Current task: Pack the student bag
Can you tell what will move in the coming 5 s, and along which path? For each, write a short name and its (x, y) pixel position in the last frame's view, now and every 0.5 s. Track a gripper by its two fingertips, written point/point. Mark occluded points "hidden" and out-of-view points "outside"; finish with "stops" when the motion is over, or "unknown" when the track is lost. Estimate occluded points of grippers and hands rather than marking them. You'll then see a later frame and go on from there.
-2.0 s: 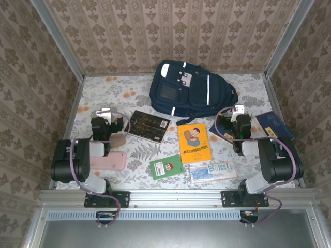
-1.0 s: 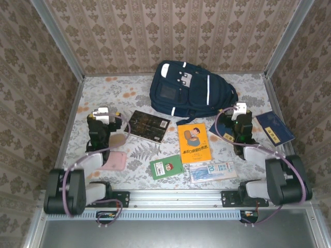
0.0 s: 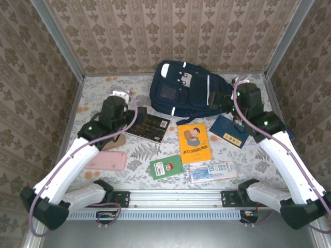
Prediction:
navy backpack: (191, 90) (191, 90) (191, 90) (186, 90) (179, 88) (170, 89) (158, 102) (146, 113) (142, 115) (137, 116) (143, 115)
black book: (148, 127) (148, 127) (148, 127) (148, 127) (148, 127) (148, 127) (147, 130) (143, 133) stops
tan glasses case: (109, 143) (109, 143) (109, 143) (109, 143) (109, 143) (109, 143) (108, 143) (107, 143) (105, 145) (104, 146) (103, 147)
robot's left gripper: (122, 108)/(143, 109) (132, 111)/(150, 111) (129, 114)/(147, 115) (129, 115)/(148, 116) (129, 115)/(147, 116) (126, 112)/(145, 113) (131, 105)/(151, 107) (143, 111)/(161, 114) (152, 114)/(168, 119) (158, 117)/(165, 119) (162, 115)/(162, 115)
robot's right gripper: (214, 95)/(235, 97) (225, 94)/(236, 103) (229, 92)/(238, 101) (221, 99)/(223, 101) (216, 94)/(217, 95) (204, 90)/(205, 91) (185, 109)/(187, 111) (178, 123)/(179, 124) (173, 130)/(174, 131) (171, 130)/(173, 131) (166, 130)/(175, 135)

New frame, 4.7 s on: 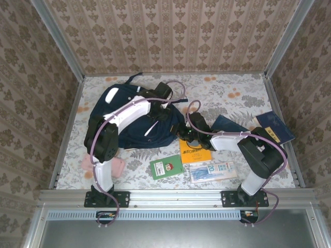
navy backpack: (136, 117) (148, 114) (161, 112) (166, 114) (160, 122) (156, 123) (156, 123) (156, 123) (156, 123) (153, 123) (152, 121)
black book: (141, 135) (141, 135) (142, 135) (140, 136) (136, 138) (133, 138) (132, 138) hidden hidden hidden (131, 137)
robot's left gripper: (162, 118)/(162, 118) (162, 113)/(162, 113) (176, 112)/(176, 112) (173, 117)/(173, 117) (163, 129)/(163, 129) (151, 124)/(154, 131) (167, 110)/(177, 115) (167, 124)/(177, 130) (169, 128)/(181, 132) (171, 134)/(171, 134) (168, 125)/(168, 125)
robot's right gripper: (171, 130)/(173, 131) (170, 128)/(181, 133) (202, 118)/(212, 122) (214, 116)/(225, 122) (199, 117)/(208, 123) (195, 116)/(203, 119) (199, 122)/(207, 127) (203, 127)/(210, 131) (201, 128)/(209, 133) (201, 128)/(209, 133) (194, 126)/(202, 129)

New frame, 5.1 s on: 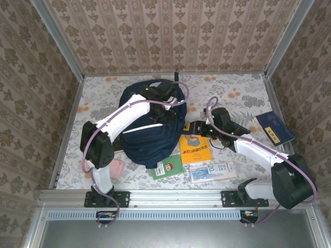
navy backpack: (152, 121) (148, 120) (146, 120) (146, 120) (146, 120) (146, 120) (148, 119) (149, 119) (154, 117) (159, 116) (162, 115)
robot's left gripper: (166, 122)/(166, 122) (156, 116)/(156, 116) (150, 115)/(150, 115) (150, 114)/(150, 114) (149, 114)/(149, 114) (150, 114)/(150, 114) (152, 111)/(152, 111) (158, 112)/(158, 112) (153, 110)/(163, 111) (148, 113)/(157, 116) (161, 113)/(167, 113)
robot's right gripper: (190, 127)/(198, 128) (187, 129)/(194, 126) (180, 129)/(185, 124) (175, 130)/(180, 125) (174, 127)/(177, 122) (174, 126)/(175, 125) (174, 131)/(175, 131) (172, 139)/(172, 138) (180, 134)/(180, 134) (189, 131)/(190, 131) (192, 128)/(193, 128)

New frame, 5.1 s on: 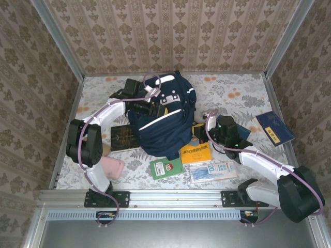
robot's left gripper: (163, 113)/(167, 113) (166, 119)/(170, 119) (168, 118)/(168, 118) (168, 109)/(168, 109) (168, 108)/(168, 108) (167, 108)/(167, 108) (165, 100)/(165, 100) (161, 99)/(161, 99) (161, 98)/(161, 98) (158, 100)/(164, 98) (143, 127)/(151, 124)
robot's right gripper: (193, 127)/(193, 127) (193, 126)/(193, 126) (194, 127)/(194, 127) (191, 128)/(191, 128) (186, 134)/(186, 133) (180, 136)/(181, 136) (186, 122)/(187, 121) (179, 129)/(180, 129) (174, 131)/(174, 130) (170, 136)/(171, 135) (183, 135)/(183, 135)

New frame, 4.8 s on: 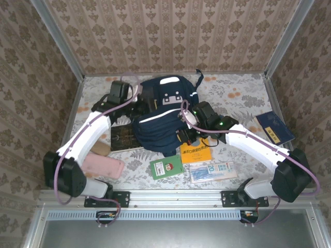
robot's left gripper: (149, 110)/(156, 107) (143, 139)/(150, 135) (150, 143)/(155, 140) (151, 141)/(155, 137) (151, 140)/(157, 137) (149, 142)/(157, 139) (156, 147)/(163, 147) (163, 146)/(172, 147) (167, 148)/(176, 150) (167, 145)/(176, 147) (139, 142)/(148, 142)
robot's right gripper: (178, 136)/(179, 136) (187, 139)/(187, 139) (185, 142)/(185, 142) (179, 148)/(179, 148) (171, 151)/(172, 149) (161, 151)/(166, 149) (172, 140)/(175, 139) (184, 137)/(187, 137) (189, 138)/(194, 138) (191, 141)/(198, 141) (175, 131)/(181, 125)

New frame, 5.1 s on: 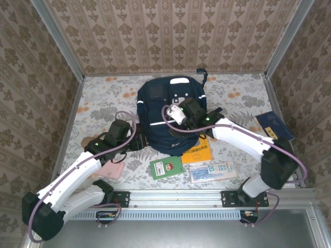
navy backpack: (172, 114) (171, 112) (170, 108) (173, 108) (176, 108) (176, 109) (176, 109) (177, 109) (180, 108) (183, 108) (183, 109)
robot's left gripper: (135, 142)/(144, 141) (134, 141)/(142, 139) (137, 139)/(144, 137) (138, 139)/(146, 137) (147, 124)/(156, 123) (149, 125)/(157, 126) (150, 126)/(157, 128) (154, 128)/(158, 130) (156, 127)/(156, 127) (160, 133)/(160, 133) (168, 133)/(168, 133)
robot's right gripper: (172, 129)/(177, 122) (174, 136)/(175, 125) (171, 126)/(171, 124) (170, 116)/(170, 115) (168, 108)/(168, 108) (167, 104)/(168, 104) (166, 102)/(166, 102) (166, 101)/(166, 101) (168, 99)/(169, 99) (180, 103)/(188, 103) (180, 121)/(187, 126)

